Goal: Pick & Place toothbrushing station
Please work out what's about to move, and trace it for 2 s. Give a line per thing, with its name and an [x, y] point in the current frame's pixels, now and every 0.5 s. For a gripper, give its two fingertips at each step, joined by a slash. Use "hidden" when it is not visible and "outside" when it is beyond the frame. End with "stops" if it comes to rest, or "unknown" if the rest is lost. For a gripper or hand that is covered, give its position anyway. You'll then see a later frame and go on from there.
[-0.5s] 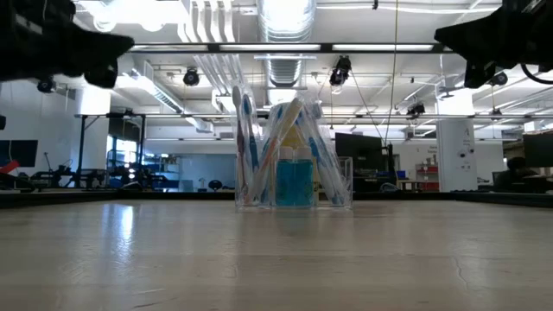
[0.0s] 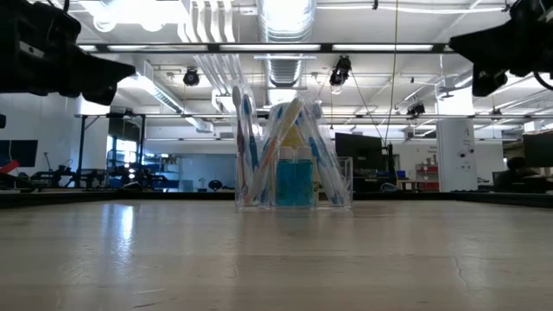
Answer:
robot's left gripper: [131, 75]/[131, 75] [128, 81]/[128, 81] [130, 88]/[129, 86] stops
robot's right gripper: [448, 41]/[448, 42] [446, 67]/[445, 67] stops

